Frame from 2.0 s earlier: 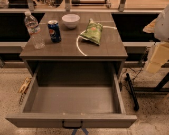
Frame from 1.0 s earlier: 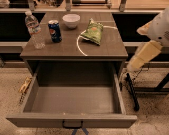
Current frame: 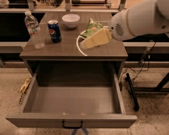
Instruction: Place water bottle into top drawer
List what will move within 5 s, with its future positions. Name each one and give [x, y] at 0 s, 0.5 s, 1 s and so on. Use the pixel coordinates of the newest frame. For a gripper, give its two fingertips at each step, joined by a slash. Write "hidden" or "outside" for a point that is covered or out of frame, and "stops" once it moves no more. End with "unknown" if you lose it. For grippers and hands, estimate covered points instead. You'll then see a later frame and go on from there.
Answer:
robot gripper: [82, 46]/[109, 24] [68, 40]/[93, 22] [64, 41]/[88, 23] [50, 44]/[75, 27] [36, 47]/[61, 31] [25, 49]/[52, 33] [20, 50]/[50, 32] [19, 48]/[47, 30] [18, 46]/[45, 29] [18, 45]/[44, 28] [19, 41]/[39, 27]

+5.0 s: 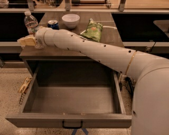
clear plastic water bottle: [35, 31] [28, 32] [31, 33] [47, 37] [56, 45] [60, 55] [65, 65] [64, 74] [62, 82] [61, 89] [58, 92]
robot gripper: [19, 41]/[39, 27] [22, 38]/[31, 31] [27, 38]/[36, 32] [43, 41]/[51, 36] [51, 49]/[60, 43] [56, 60]/[65, 53] [61, 71]/[70, 62] [62, 80]/[68, 69] [62, 89]/[66, 76] [62, 96]/[64, 83] [59, 99]/[61, 86]

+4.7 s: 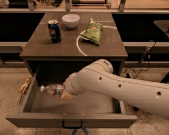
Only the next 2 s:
clear plastic water bottle: [60, 91] [57, 93] [57, 96] [60, 99] [68, 97]
robot gripper: [61, 98]/[64, 84] [58, 100]/[60, 86] [55, 103]/[60, 82] [55, 101]/[63, 73] [59, 88]/[68, 65]

